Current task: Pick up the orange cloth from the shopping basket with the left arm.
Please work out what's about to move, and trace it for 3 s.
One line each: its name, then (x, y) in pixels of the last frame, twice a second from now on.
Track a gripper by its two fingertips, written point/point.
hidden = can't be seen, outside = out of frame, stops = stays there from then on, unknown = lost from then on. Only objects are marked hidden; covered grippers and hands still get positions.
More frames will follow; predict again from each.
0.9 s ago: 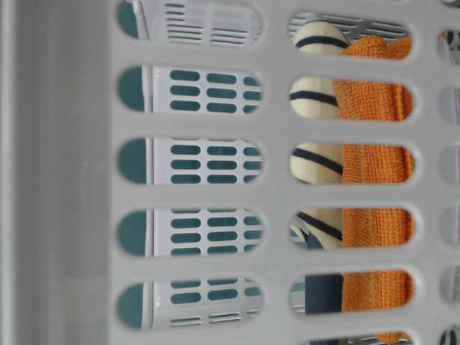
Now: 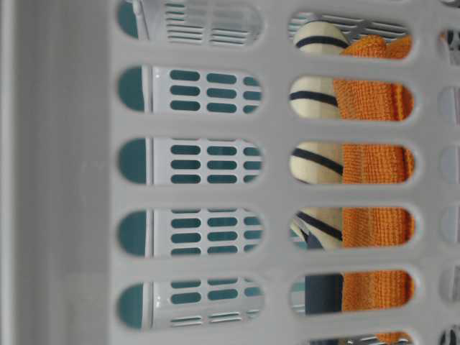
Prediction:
orange cloth: (385, 190) (385, 190) (385, 190) (386, 190) (382, 189) (336, 181) hidden
black robot gripper: outside (162, 178)/(162, 190) (253, 170)/(258, 183) (421, 169)/(421, 191) (409, 169)/(409, 186) (340, 160)/(338, 173) outside

